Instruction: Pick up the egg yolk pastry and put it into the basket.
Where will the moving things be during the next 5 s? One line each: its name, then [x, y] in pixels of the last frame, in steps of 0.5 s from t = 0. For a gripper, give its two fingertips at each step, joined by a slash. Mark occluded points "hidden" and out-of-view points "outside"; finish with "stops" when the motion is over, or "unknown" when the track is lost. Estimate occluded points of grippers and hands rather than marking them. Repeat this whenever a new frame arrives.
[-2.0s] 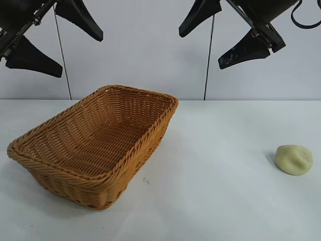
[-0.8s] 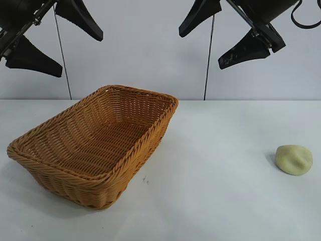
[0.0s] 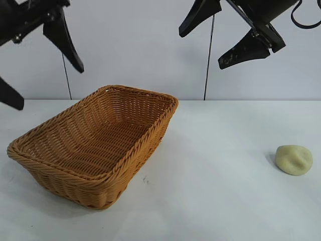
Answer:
brown wicker basket: [94, 145] [94, 145] [94, 145] [94, 145] [101, 143] [122, 138] [142, 133] [140, 148] [140, 152] stops
robot's left gripper: [27, 105]/[71, 81] outside/[42, 119] [2, 153]/[44, 120] [23, 197]/[61, 167] [44, 196]/[54, 187] [47, 148]/[55, 143] [72, 135]/[79, 133] [70, 146]/[77, 145] [69, 156]/[84, 153] [51, 137]/[86, 131] [25, 91]/[61, 90]

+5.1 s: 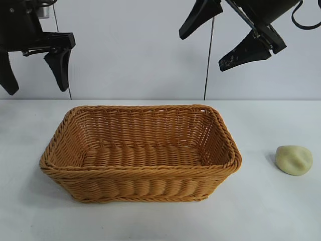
pale yellow egg yolk pastry: [294, 160] [294, 160] [294, 160] [294, 160] [294, 160] [294, 160] [294, 160] [294, 160] [294, 160] [293, 161] [295, 146]
robot's left gripper: [16, 90]/[52, 89] outside/[2, 92] outside outside stops
robot's right gripper: [191, 47]/[216, 67] [191, 47]/[216, 67] [191, 47]/[216, 67] [191, 47]/[216, 67] [191, 47]/[216, 67] [196, 53]/[221, 71] [245, 72]/[276, 77] [291, 98]/outside [282, 152]/[314, 153] [284, 165]/[307, 166] [298, 160]/[304, 160]

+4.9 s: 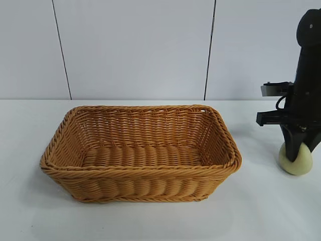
pale yellow egg yolk pastry: [295, 158] [295, 81] [238, 75] [175, 89] [145, 144] [143, 156] stops
robot's right gripper: [296, 166]/[302, 166] [295, 81]/[301, 81] [240, 79]/[246, 79] [171, 90]/[177, 89] [139, 146]/[144, 145] [128, 159]/[151, 151] [121, 90]/[148, 84] [189, 78]/[213, 75] [246, 73]/[272, 72] [264, 90]/[291, 88] [314, 130]/outside

